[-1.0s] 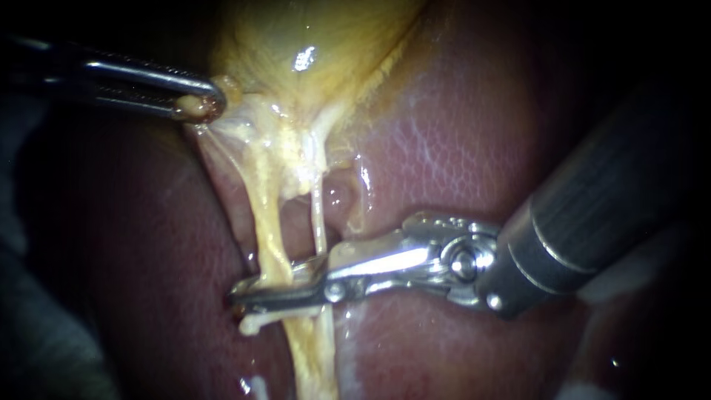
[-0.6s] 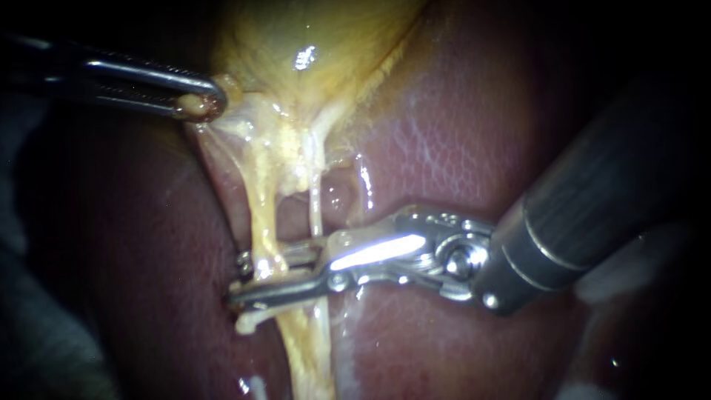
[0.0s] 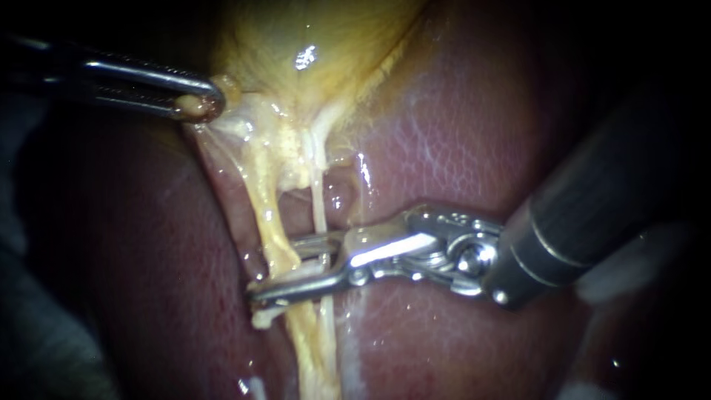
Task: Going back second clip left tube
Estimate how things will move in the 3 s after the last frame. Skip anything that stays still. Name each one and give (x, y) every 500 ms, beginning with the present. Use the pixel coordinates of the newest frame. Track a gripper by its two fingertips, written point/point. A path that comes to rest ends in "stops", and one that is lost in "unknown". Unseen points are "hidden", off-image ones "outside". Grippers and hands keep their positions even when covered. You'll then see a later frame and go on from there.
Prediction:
white surgical clip: (289, 281) (270, 286) (271, 278) (271, 278) (277, 280) (294, 286) (303, 290)
white surgical clip: (287, 307) (277, 307) (277, 302) (277, 301) (283, 304) (298, 310) (308, 313)
yellowish cystic duct: (284, 270) (276, 272) (274, 270) (274, 270) (281, 272) (297, 277) (307, 280)
yellow-green gallbladder: (311, 61) (311, 61) (311, 61) (311, 61) (315, 64) (325, 70) (331, 73)
left gripper: (221, 97)/(214, 113) (220, 97)/(213, 113) (220, 97)/(213, 113) (220, 97)/(213, 113) (229, 102)/(222, 119) (253, 117)/(245, 134) (267, 126)/(259, 143)
right gripper: (263, 251)/(249, 299) (289, 262)/(273, 321) (313, 232)/(313, 300) (373, 199)/(377, 276) (408, 186)/(412, 266) (422, 190)/(425, 270) (430, 192)/(433, 272)

